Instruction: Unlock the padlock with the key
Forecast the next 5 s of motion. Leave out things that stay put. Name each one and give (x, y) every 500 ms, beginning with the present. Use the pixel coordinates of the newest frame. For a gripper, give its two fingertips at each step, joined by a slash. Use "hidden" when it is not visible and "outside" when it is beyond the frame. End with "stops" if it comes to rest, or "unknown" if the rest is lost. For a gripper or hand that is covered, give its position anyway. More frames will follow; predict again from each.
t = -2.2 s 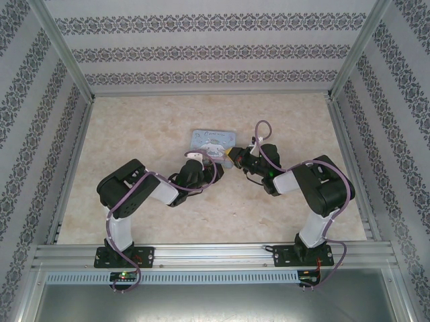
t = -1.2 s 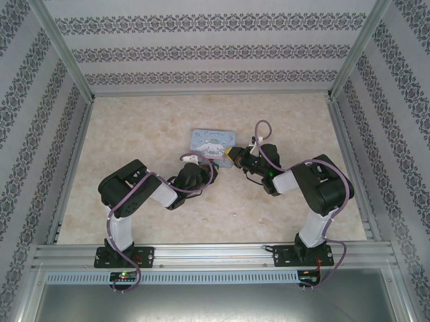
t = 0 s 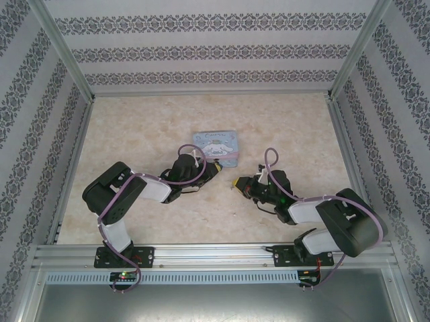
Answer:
robot's left gripper: (218, 169)/(219, 169) (219, 171)/(219, 170) (220, 169)/(220, 169) (220, 169)/(220, 169) (220, 169)/(220, 169) (219, 172)/(221, 169) (218, 171)/(222, 166) (203, 168)/(213, 165) (203, 168)/(215, 170) (206, 168)/(217, 170) (212, 163)/(223, 165)
robot's right gripper: (233, 182)/(233, 183) (233, 179)/(233, 179) (230, 176)/(230, 176) (228, 173)/(228, 174) (226, 168)/(226, 168) (226, 169)/(226, 169) (226, 169)/(226, 169) (230, 160)/(230, 160) (233, 146)/(233, 147) stops

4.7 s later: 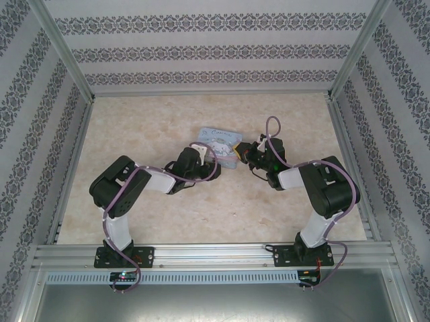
light blue cartoon tin box: (219, 147) (221, 145) (223, 143) (225, 142) (227, 142) (229, 141) stops
robot's left gripper: (208, 165)/(219, 167) (214, 162)/(224, 164) (217, 161)/(227, 161) (220, 161)/(227, 159) (219, 161)/(226, 157) (220, 157)/(225, 152) (222, 156)/(225, 149) (220, 158)/(223, 151) stops

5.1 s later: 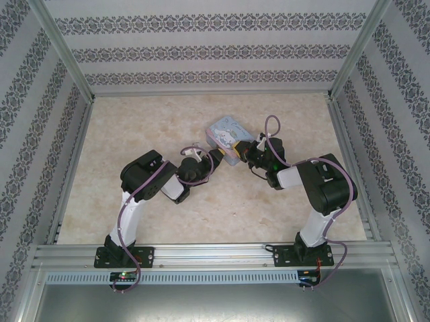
light blue cartoon tin box: (230, 140) (230, 140) (230, 140) (230, 140) (230, 140) (227, 142) (220, 147) (218, 152) stops
small silver key: hidden hidden hidden hidden hidden hidden (226, 188) (226, 185) (225, 181) (225, 179) (223, 177)
robot's left gripper: (220, 157)/(223, 152) (219, 156)/(222, 153) (218, 155)/(220, 152) (218, 155)/(221, 151) (219, 155)/(221, 152) (217, 154)/(218, 153) (209, 164)/(209, 163) (213, 169)/(213, 168) (216, 171)/(216, 170) stops
robot's right gripper: (233, 146)/(234, 146) (233, 146)/(233, 146) (233, 146)/(233, 146) (233, 146)/(234, 146) (233, 146)/(234, 146) (236, 153)/(236, 153) (231, 180)/(231, 180) (226, 184)/(226, 184) (227, 178)/(227, 178) stops

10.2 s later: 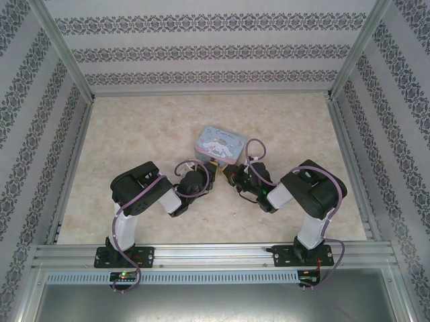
light blue cartoon tin box: (220, 148) (222, 148) (223, 149) (225, 150) stops
small silver key: (220, 171) (222, 171) (226, 173) (230, 175) (233, 176) (234, 177) hidden hidden hidden hidden hidden
robot's left gripper: (217, 166)/(217, 166) (220, 167)/(220, 166) (219, 166)/(219, 166) (228, 171)/(229, 170) (228, 173)/(228, 172) (229, 173)/(229, 172) (231, 174)/(231, 173) (231, 174)/(231, 173) (230, 173)/(231, 172) (230, 174)/(230, 173) (228, 177)/(228, 176)
robot's right gripper: (222, 169)/(222, 169) (224, 166)/(224, 166) (223, 165)/(223, 165) (230, 159)/(233, 169) (234, 165)/(241, 173) (239, 178)/(249, 176) (237, 184)/(244, 181) (235, 184)/(242, 180) (234, 178)/(235, 177) (231, 178)/(240, 175) (228, 174)/(238, 175)

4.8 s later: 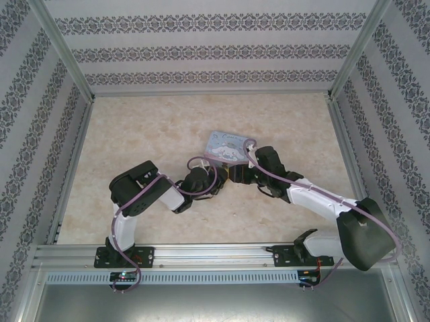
light blue cartoon tin box: (229, 152) (225, 152) (219, 148) (220, 147) (220, 146) (220, 146) (217, 146) (217, 146) (216, 144) (211, 136) (210, 136)
small blue padlock: hidden (222, 170) (222, 168) (222, 168) (222, 168) (221, 168) (216, 166) (214, 164) (214, 162) (212, 158) hidden
small silver key: hidden (228, 179) (226, 177) (224, 176) (223, 175) (221, 174) (214, 172) (208, 169) (209, 168) (214, 164) hidden
robot's left gripper: (230, 175)/(230, 174) (221, 183)/(226, 179) (211, 185)/(222, 177) (191, 156)/(208, 147) (184, 150)/(206, 145) (184, 152)/(206, 147) (185, 152)/(206, 148) (184, 152)/(205, 148) (182, 156)/(203, 152) (181, 157)/(203, 153) (177, 150)/(198, 145)
robot's right gripper: (229, 171)/(240, 170) (228, 171)/(237, 174) (229, 152)/(237, 156) (232, 161)/(240, 165) (225, 170)/(231, 172) (221, 169)/(226, 170) (221, 169)/(222, 169) (221, 168)/(226, 170) (217, 151)/(220, 153) (216, 156)/(223, 160) (212, 159)/(219, 161)

